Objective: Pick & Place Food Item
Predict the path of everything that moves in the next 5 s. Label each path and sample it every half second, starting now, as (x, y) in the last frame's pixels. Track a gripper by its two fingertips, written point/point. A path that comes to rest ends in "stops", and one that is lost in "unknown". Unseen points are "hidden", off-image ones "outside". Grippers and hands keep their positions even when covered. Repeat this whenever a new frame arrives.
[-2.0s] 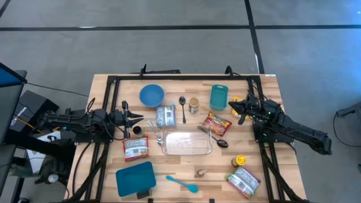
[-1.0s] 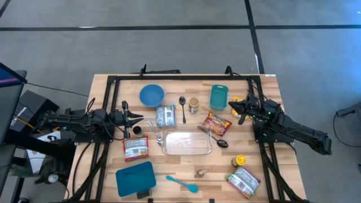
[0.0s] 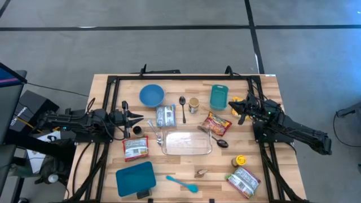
robot's right gripper: (229, 103)/(229, 103) (229, 103)/(229, 103) (230, 99)/(230, 99) (231, 98)/(231, 98) (240, 93)/(240, 93) (249, 95)/(249, 95) (242, 105)/(242, 105) (239, 112)/(239, 112) (234, 113)/(234, 113) (234, 114)/(235, 114) (232, 114)/(236, 111)

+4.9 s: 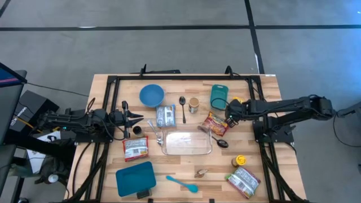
yellow snack bag: (240, 108) (240, 108) (240, 108) (239, 108) (235, 108) (227, 109) (220, 109) (208, 118) (200, 128) (197, 139) (200, 138)
robot's right gripper: (233, 114)/(237, 111) (232, 114)/(235, 111) (234, 114)/(236, 112) (234, 113)/(234, 113) (233, 112)/(233, 112) (230, 106)/(230, 106) (224, 108)/(224, 108) (214, 115)/(214, 115) (200, 127)/(200, 127) (195, 135)/(195, 135) (201, 136)/(201, 136)

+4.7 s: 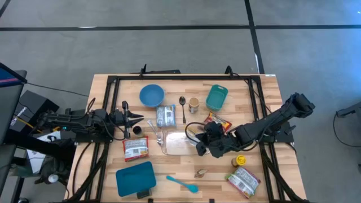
robot's right gripper: (197, 135)/(197, 135) (203, 136)/(203, 136) (206, 133)/(206, 133) (206, 131)/(206, 131) (207, 130)/(209, 129) (210, 128)/(213, 127) (214, 122)/(216, 121) (218, 105)/(220, 103) (211, 113)/(213, 110) (199, 121)/(200, 118) (198, 115)/(200, 112)

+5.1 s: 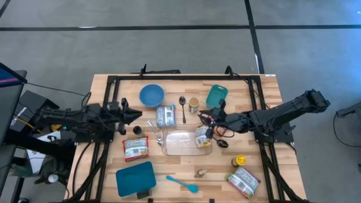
robot's left gripper: (144, 113)/(144, 115) (146, 122)/(146, 124) (133, 125)/(133, 125) (130, 129)/(130, 129) (130, 128)/(131, 129) (132, 122)/(136, 131) (137, 119)/(139, 132) (136, 122)/(138, 134) (138, 125)/(139, 137) (139, 126)/(140, 137) (139, 126)/(140, 134)

